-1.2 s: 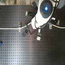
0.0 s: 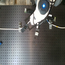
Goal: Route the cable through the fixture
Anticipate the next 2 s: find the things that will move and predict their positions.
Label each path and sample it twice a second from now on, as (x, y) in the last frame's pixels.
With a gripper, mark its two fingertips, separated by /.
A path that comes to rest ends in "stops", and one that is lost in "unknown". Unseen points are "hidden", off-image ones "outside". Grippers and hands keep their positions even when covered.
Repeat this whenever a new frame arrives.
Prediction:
white cable with colored marks: (33, 19) (33, 18) (32, 17) (32, 16) (32, 17)
robot's right gripper: (39, 18)/(39, 18) (38, 18)/(38, 18) (36, 18)/(36, 18) (35, 17)/(35, 17) (34, 14)/(35, 14)

